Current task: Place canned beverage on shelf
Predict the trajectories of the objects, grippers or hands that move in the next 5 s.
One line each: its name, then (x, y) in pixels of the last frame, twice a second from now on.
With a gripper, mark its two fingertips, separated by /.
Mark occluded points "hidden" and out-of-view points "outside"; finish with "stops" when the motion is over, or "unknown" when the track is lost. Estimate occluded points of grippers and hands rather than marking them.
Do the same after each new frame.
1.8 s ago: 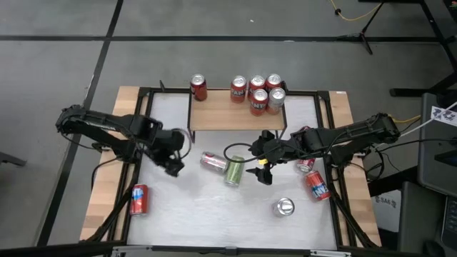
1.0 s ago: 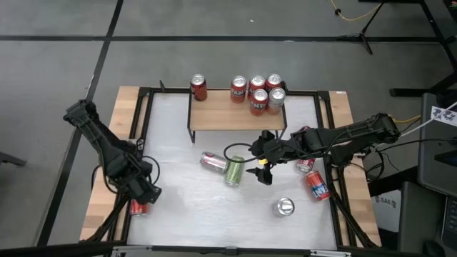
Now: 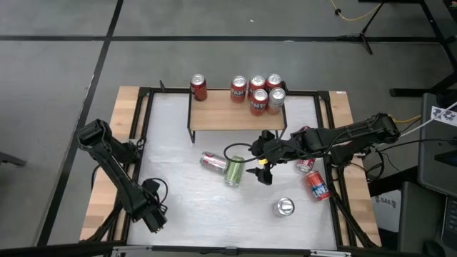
robot's left gripper: (136, 202)/(149, 208) (131, 207)/(145, 211) (134, 205)/(148, 209) (147, 203)/(161, 207) (154, 199)/(167, 201) (157, 196)/(170, 197) (158, 194)/(172, 195) (159, 191)/(172, 195) stops

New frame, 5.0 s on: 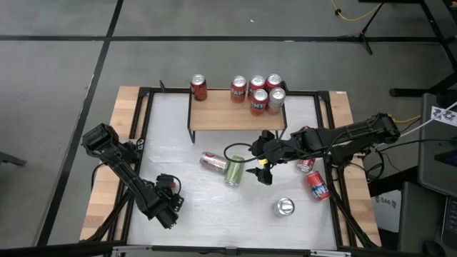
red soda can: (168, 193) (170, 193) (176, 194) (189, 190) (214, 182) (232, 176) (238, 172) (241, 170) stops
robot's left gripper: (158, 189)/(173, 196) (160, 187)/(176, 194) (163, 188)/(176, 196) (188, 184)/(197, 191) (216, 172)/(223, 185) (240, 167)/(243, 182) (245, 164)/(247, 179) (246, 160)/(249, 175) (246, 160)/(249, 175) (246, 159)/(249, 176) (244, 162)/(247, 179)
robot's right gripper: (246, 170)/(249, 151) (246, 170)/(249, 151) (246, 170)/(249, 151) (245, 170)/(247, 151) (236, 175)/(235, 154) (244, 183)/(240, 163) (250, 183)/(245, 163) (248, 179)/(244, 159) stops

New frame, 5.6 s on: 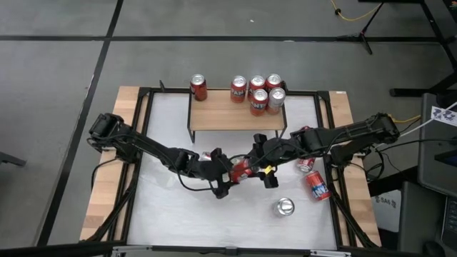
red soda can: (241, 170) (240, 157) (239, 145) (240, 118) (240, 108) stops
robot's left gripper: (236, 166)/(239, 182) (225, 171)/(228, 186) (219, 173)/(221, 189) (220, 162)/(225, 178) (227, 152)/(234, 165) (229, 136)/(239, 148) (230, 112)/(242, 122) (234, 112)/(245, 123) (236, 111)/(247, 122) (234, 109)/(246, 119) (234, 108)/(246, 118)
robot's right gripper: (248, 176)/(245, 161) (247, 173)/(245, 158) (243, 154)/(243, 140) (245, 116)/(247, 102) (241, 113)/(243, 100) (242, 113)/(243, 100) (243, 114)/(244, 100) (241, 113)/(244, 100) (240, 112)/(244, 100) (237, 109)/(244, 98) (236, 108)/(244, 99)

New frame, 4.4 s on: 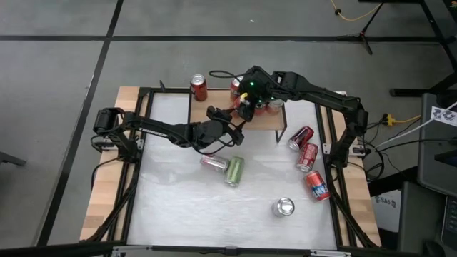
robot's left gripper: (234, 109)/(246, 120) (234, 108)/(246, 118) (234, 108)/(246, 119) (234, 108)/(246, 118) (235, 108)/(247, 118) (235, 109)/(247, 119) (234, 110)/(245, 120) (235, 123)/(246, 136) (246, 132)/(253, 146) (246, 119)/(254, 132) (244, 112)/(253, 124)
robot's right gripper: (237, 109)/(244, 98) (236, 108)/(244, 99) (236, 108)/(244, 99) (236, 107)/(245, 99) (236, 107)/(245, 98) (236, 108)/(245, 98) (235, 108)/(246, 96) (250, 103)/(259, 88) (254, 136)/(260, 116) (255, 145)/(260, 124) (255, 144)/(260, 123)

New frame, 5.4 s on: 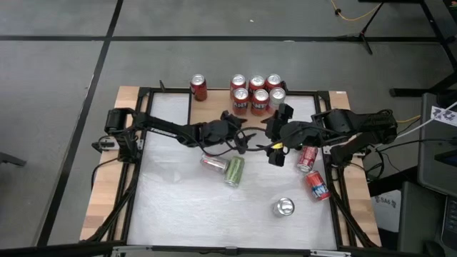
robot's left gripper: (248, 120)/(256, 133) (247, 137)/(252, 153) (241, 149)/(244, 166) (238, 156)/(242, 172) (227, 165)/(235, 177) (229, 166)/(239, 176) (229, 169)/(239, 178) (230, 172)/(240, 181) stops
robot's right gripper: (257, 145)/(262, 123) (269, 153)/(275, 133) (277, 181)/(283, 162) (272, 198)/(277, 179) (261, 186)/(269, 169) (257, 174)/(266, 157) (256, 169)/(265, 152) (256, 170)/(265, 152) (256, 183)/(261, 164) (256, 184)/(260, 165) (262, 174)/(266, 156)

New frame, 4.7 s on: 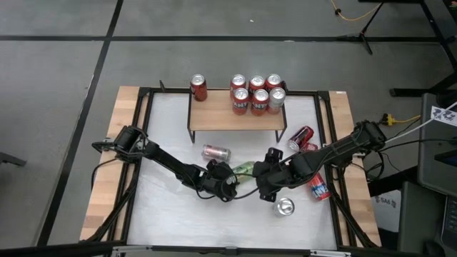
green soda can: (241, 173) (241, 174) (241, 174) (241, 174) (241, 174) (241, 176) (241, 176) (243, 176) (248, 170) (256, 166) (257, 158)
robot's left gripper: (232, 171)/(239, 182) (232, 171)/(239, 183) (232, 171)/(239, 183) (232, 171)/(239, 183) (232, 172)/(240, 184) (233, 172)/(241, 184) (233, 172)/(240, 184) (234, 173)/(239, 185) (238, 168)/(244, 180) (249, 160)/(256, 174) (249, 152)/(257, 167)
robot's right gripper: (258, 184)/(262, 166) (263, 171)/(268, 154) (259, 171)/(264, 155) (261, 170)/(266, 154) (258, 168)/(264, 153) (255, 176)/(260, 160) (255, 179)/(258, 162) (258, 179)/(261, 162) (257, 180)/(259, 162) (268, 167)/(273, 150) (272, 161)/(277, 147)

